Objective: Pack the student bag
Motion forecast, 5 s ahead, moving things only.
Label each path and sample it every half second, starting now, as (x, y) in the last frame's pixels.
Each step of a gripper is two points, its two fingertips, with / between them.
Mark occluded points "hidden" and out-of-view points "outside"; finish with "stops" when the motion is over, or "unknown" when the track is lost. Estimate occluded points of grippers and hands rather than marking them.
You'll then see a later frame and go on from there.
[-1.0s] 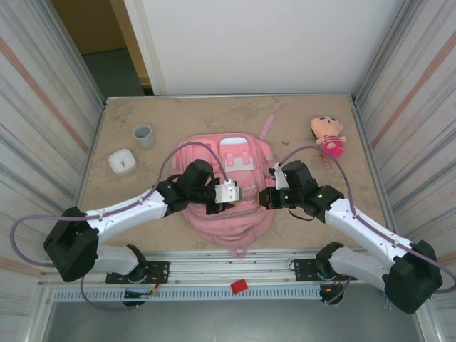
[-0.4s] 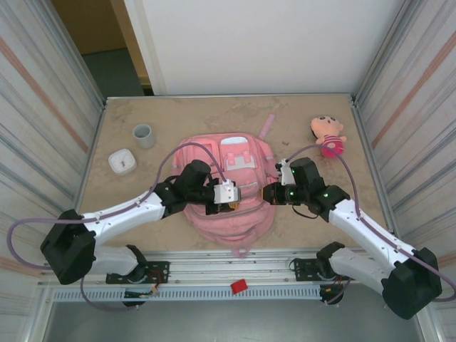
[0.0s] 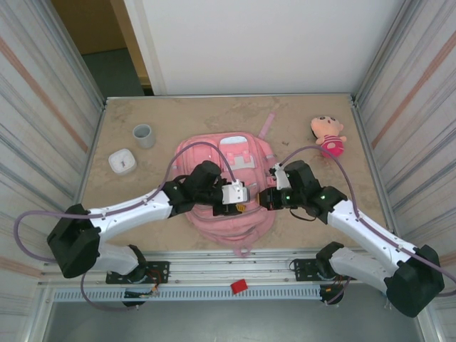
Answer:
pink backpack: (227, 185) (227, 186) (225, 187) (224, 188) (224, 189) (224, 189) (229, 174) (234, 163) stops
robot's left gripper: (244, 194)/(245, 207) (247, 197)/(247, 198) (242, 199)/(242, 201) (240, 201)/(240, 203) (225, 181)/(231, 198) (192, 193)/(205, 197) (199, 187)/(209, 188) (200, 165)/(214, 166) (141, 157)/(171, 161) (125, 180)/(152, 181) (137, 166)/(161, 166)
robot's right gripper: (257, 199)/(258, 199) (260, 196)/(261, 196) (258, 191)/(259, 191) (256, 193)/(258, 193) (263, 171)/(280, 171) (245, 195)/(262, 193) (252, 190)/(267, 193) (257, 169)/(272, 173) (295, 134)/(322, 136) (309, 169)/(333, 173) (304, 161)/(327, 163)

